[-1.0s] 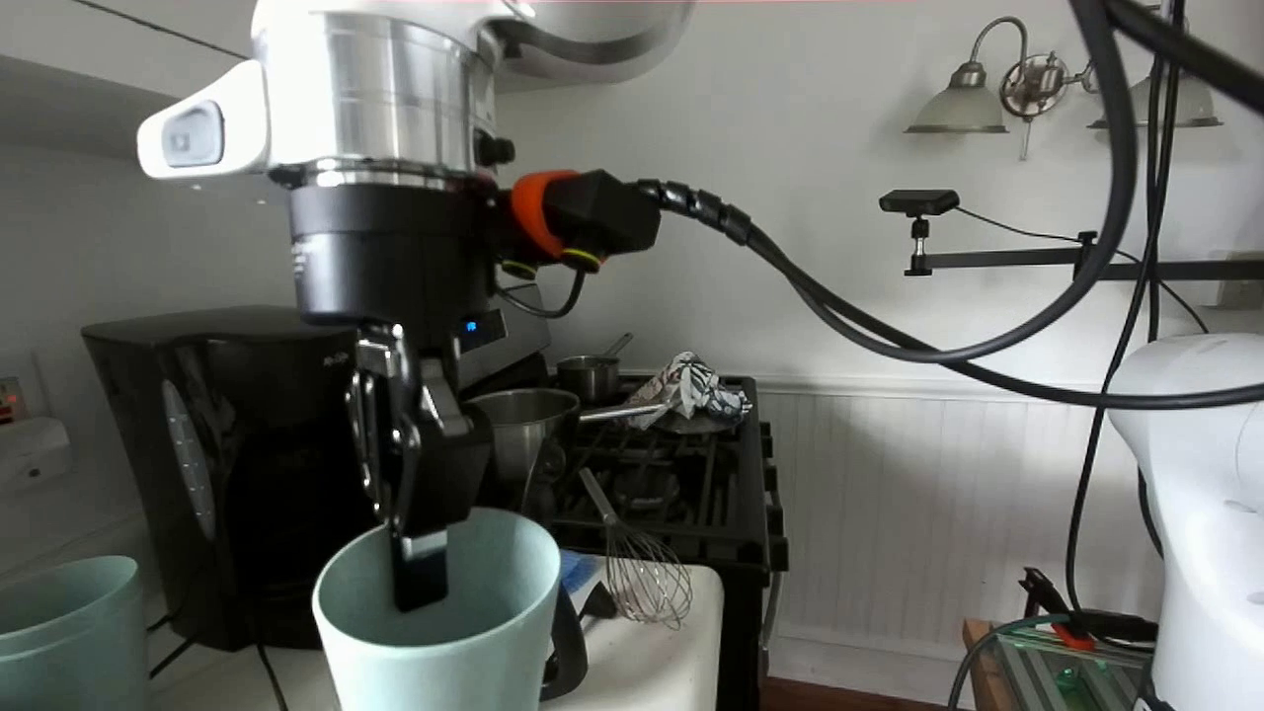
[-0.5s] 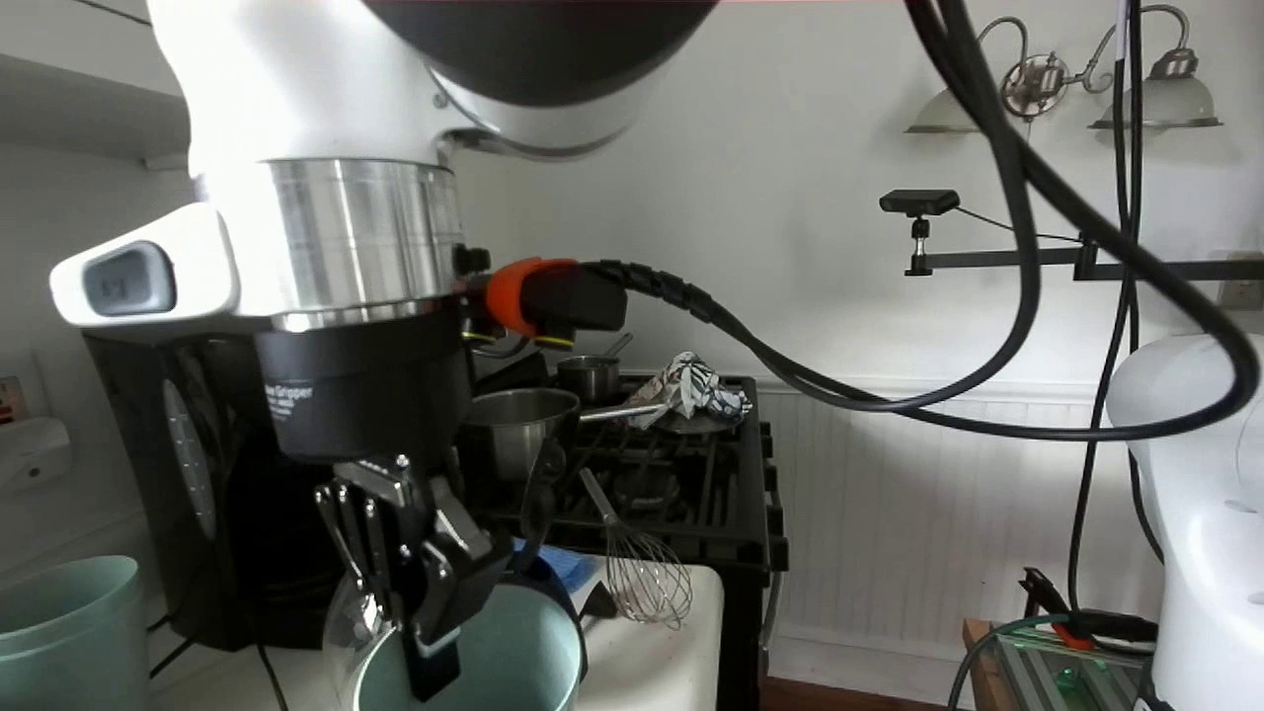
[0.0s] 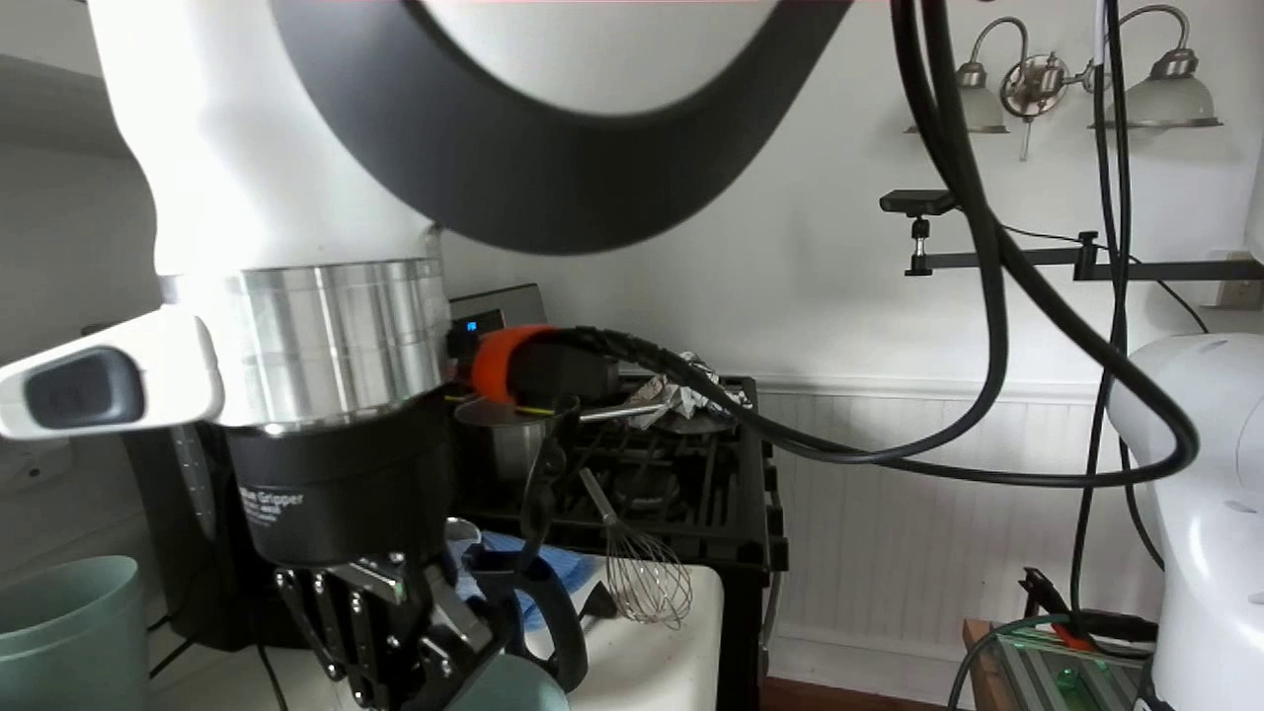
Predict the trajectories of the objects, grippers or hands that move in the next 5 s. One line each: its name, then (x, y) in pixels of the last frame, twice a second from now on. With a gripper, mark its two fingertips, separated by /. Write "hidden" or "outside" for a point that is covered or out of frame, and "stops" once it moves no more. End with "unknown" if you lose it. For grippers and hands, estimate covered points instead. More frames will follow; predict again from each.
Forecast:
black lid of glass coffee carafe: (541, 496) (541, 496) (541, 496) (541, 496) (541, 496) (541, 496) (541, 496) (541, 496) (541, 496) (541, 496) (504, 512)
gripper: outside outside outside outside (364, 651)/outside (404, 519)/(465, 594) (454, 388)/(471, 454) (526, 369)/(525, 410) (567, 403)/(567, 411) (596, 431)/(596, 432) (553, 439)/(553, 440)

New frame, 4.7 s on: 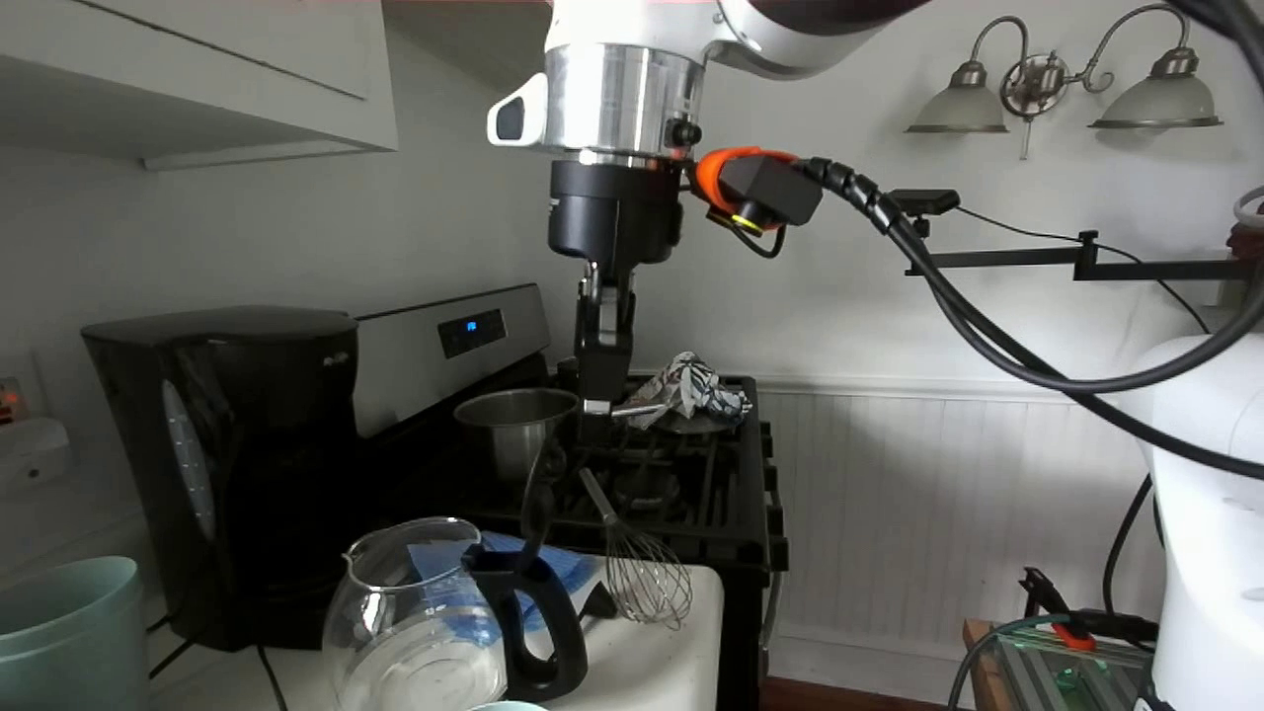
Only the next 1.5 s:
black lid of glass coffee carafe: (541, 496) (485, 521) (428, 546) (421, 549)
gripper: (592, 438)/(592, 438) (527, 443)/(527, 444) (471, 476)/(471, 477) (483, 439)/(479, 450)

